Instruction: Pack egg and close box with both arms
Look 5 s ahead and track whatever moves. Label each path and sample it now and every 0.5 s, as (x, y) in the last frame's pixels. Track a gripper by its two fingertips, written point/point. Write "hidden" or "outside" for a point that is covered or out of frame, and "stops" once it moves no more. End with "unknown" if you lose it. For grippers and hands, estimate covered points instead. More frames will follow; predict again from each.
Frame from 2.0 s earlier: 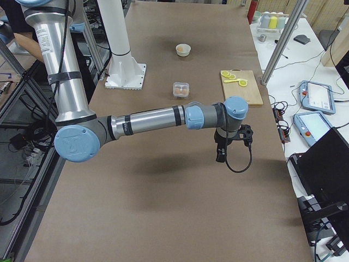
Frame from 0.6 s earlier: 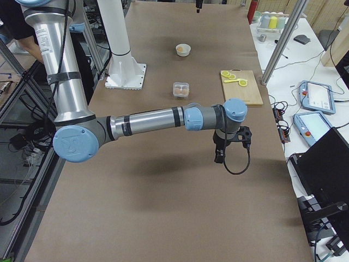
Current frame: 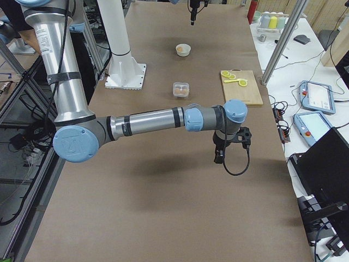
robot's left gripper: (194, 18)/(192, 23) (190, 28)/(189, 33) (186, 34)/(185, 39) (184, 37)/(183, 42) (183, 40)/(181, 45) (184, 42)/(182, 47) (183, 43)/(182, 48) (181, 44)/(179, 49) stops

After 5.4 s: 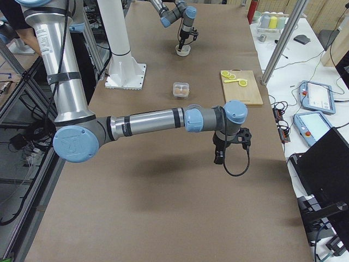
brown egg: (180, 49) (179, 49) (179, 49) (178, 49) (178, 49) (181, 47) (185, 44) (190, 43) (195, 46) (196, 51) (195, 57)
robot's left gripper: (180, 45)/(179, 50) (180, 46)/(178, 51) (179, 46)/(177, 50) (180, 46)/(177, 50) (180, 46)/(178, 50) (181, 45)/(179, 49) (185, 42)/(183, 45) (192, 41)/(191, 44) (197, 45)/(197, 47) (198, 49)/(199, 50) (196, 58)/(197, 59)

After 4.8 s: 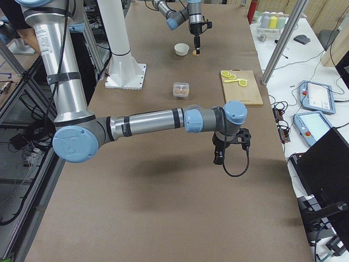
brown egg: (196, 53) (194, 62) (193, 68) (193, 71) (192, 75) (190, 77) (188, 78) (186, 82) (186, 86) hidden hidden
robot's left gripper: (197, 54)/(198, 54) (194, 63)/(196, 63) (193, 68)/(195, 68) (193, 72)/(195, 73) (192, 74)/(195, 75) (192, 76)/(194, 76) (188, 78)/(190, 79) (186, 79)/(188, 80) (186, 77)/(188, 79) (188, 73)/(189, 74) (195, 59)/(197, 59)
robot's right gripper: (215, 145)/(216, 163) (215, 145)/(215, 163) (215, 145)/(216, 163) (216, 145)/(216, 163) (215, 145)/(216, 163) (215, 146)/(215, 163) (215, 146)/(215, 163) (215, 146)/(215, 164) (215, 146)/(215, 163) (217, 138)/(218, 155) (215, 115)/(219, 131)

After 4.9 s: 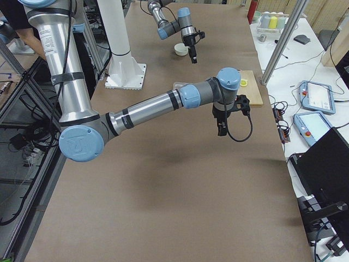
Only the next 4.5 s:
robot's left gripper: (194, 62)/(196, 63) (206, 37)/(208, 36) (213, 16)/(212, 17) (214, 8)/(212, 9) (214, 7)/(211, 9) (214, 7)/(211, 9) (213, 6)/(211, 8) (214, 3)/(211, 5) outside outside
robot's right gripper: (216, 118)/(220, 134) (204, 101)/(210, 114) (191, 99)/(196, 107) (182, 95)/(187, 101) (176, 90)/(182, 95) (176, 85)/(182, 90) (176, 82)/(182, 88) (184, 79)/(193, 89) (202, 91)/(211, 102) (219, 110)/(227, 123)

